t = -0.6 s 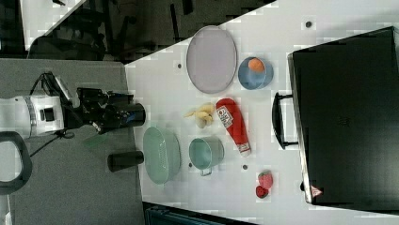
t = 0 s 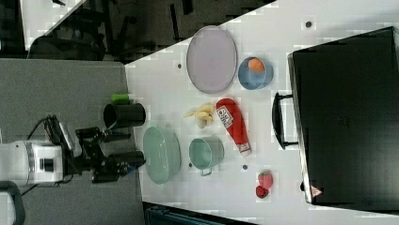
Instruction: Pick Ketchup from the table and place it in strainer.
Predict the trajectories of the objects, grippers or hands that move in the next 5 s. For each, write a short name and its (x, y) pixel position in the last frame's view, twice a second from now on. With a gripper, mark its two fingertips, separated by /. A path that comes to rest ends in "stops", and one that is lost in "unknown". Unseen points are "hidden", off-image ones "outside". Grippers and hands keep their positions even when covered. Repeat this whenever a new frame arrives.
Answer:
red ketchup bottle: (233, 124) (233, 124) (233, 124) (232, 123) (231, 121) (209, 123) (183, 124) (140, 121) (140, 133) (142, 145) (147, 153)
black robot gripper: (131, 136)/(145, 162) (174, 130)/(185, 140) (205, 125)/(214, 126) (216, 125)/(228, 126) (228, 124)/(242, 125) (208, 125)/(222, 126) (183, 126)/(196, 127) (140, 124)/(153, 123) (139, 136)/(152, 136) (141, 148)/(152, 149) (138, 152)/(148, 154)

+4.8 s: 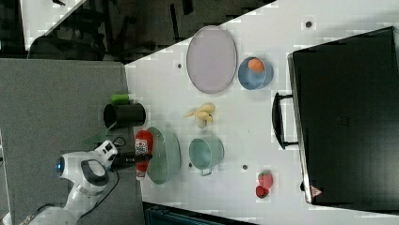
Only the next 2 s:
red ketchup bottle: (143, 152) (151, 154) (160, 156) stops
black robot gripper: (142, 156)/(152, 157) (131, 147)/(143, 151) (119, 138)/(133, 145) (116, 127)/(128, 142) (115, 119)/(125, 140)

